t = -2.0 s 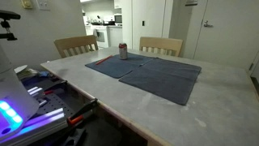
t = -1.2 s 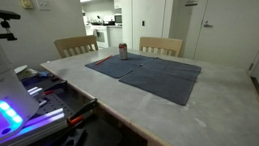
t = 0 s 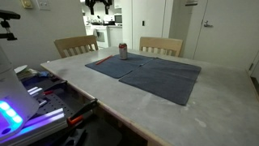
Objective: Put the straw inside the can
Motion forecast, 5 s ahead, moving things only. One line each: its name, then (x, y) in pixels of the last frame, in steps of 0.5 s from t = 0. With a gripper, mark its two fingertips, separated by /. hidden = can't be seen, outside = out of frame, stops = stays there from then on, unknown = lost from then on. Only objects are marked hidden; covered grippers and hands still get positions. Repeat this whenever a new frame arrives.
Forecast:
gripper: (108, 15)/(94, 15) (104, 22)/(91, 22) (107, 31)/(95, 31) (108, 38)/(98, 39) (108, 42)/(98, 42) (107, 43)/(97, 43) (109, 49)/(99, 49) (112, 56)/(103, 55) (114, 57)/(105, 56) stops

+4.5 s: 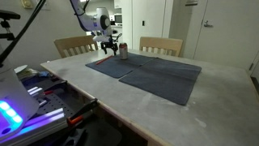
orange straw: (104, 60) (104, 60) (104, 60) (104, 60) (104, 60) (104, 60) (104, 59) (104, 58) (105, 56) (109, 52) (113, 46)
gripper: (115, 55)/(106, 54) (114, 56)/(106, 55) (113, 57)/(108, 56) (112, 57)/(108, 56) (112, 56)/(109, 56) (111, 56)/(110, 56) (111, 56)/(110, 56) (111, 54)/(111, 54) (112, 52)/(111, 52) (116, 48)/(115, 48) (120, 42)/(119, 42)

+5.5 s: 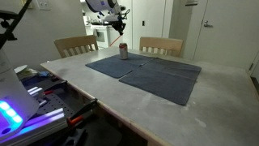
orange straw: (116, 40) (118, 36) (118, 35) (119, 35) stops
gripper: (122, 35)/(121, 35) (123, 30)/(122, 30) (123, 31)/(123, 31) (125, 28)/(124, 28) stops

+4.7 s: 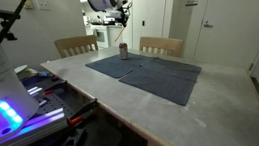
orange straw: (120, 33) (120, 33) (120, 33) (120, 33) (121, 31) (123, 29) (123, 27) (124, 25) stops
gripper: (125, 26)/(124, 26) (125, 26)/(124, 26) (125, 26)/(124, 26) (125, 26)/(124, 26) (126, 24)/(125, 24) (127, 20)/(126, 20) (126, 16)/(125, 17) (126, 17)/(125, 17) (127, 16)/(127, 16) stops

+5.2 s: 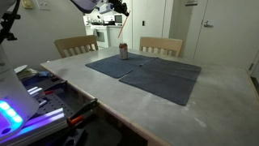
orange straw: (124, 24) (131, 21) (131, 22) (131, 22) (131, 24) (130, 27) (131, 29) (131, 30) (131, 31) (130, 33) (130, 35)
gripper: (128, 15)/(127, 15) (134, 10)/(133, 10) (133, 10)/(132, 10) (132, 10)/(131, 10) (134, 14)/(133, 14) (134, 17)/(133, 17) (134, 18)/(134, 19) (134, 20)/(134, 21) (134, 22)/(134, 22) (134, 24)/(133, 24) (134, 26)/(133, 26)

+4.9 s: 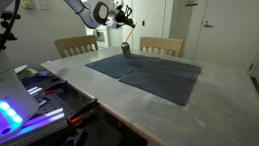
orange straw: (130, 35) (130, 35) (131, 34) (129, 34) (128, 35) (127, 36) (126, 37) stops
gripper: (134, 26)/(133, 26) (134, 26)/(134, 26) (135, 26)/(134, 26) (133, 25)/(132, 25) (131, 27)/(130, 27) (131, 27)/(130, 27) (129, 27)/(129, 27) (130, 27)/(126, 27) (132, 23)/(125, 24) (131, 20)/(125, 22) (126, 19)/(120, 21)

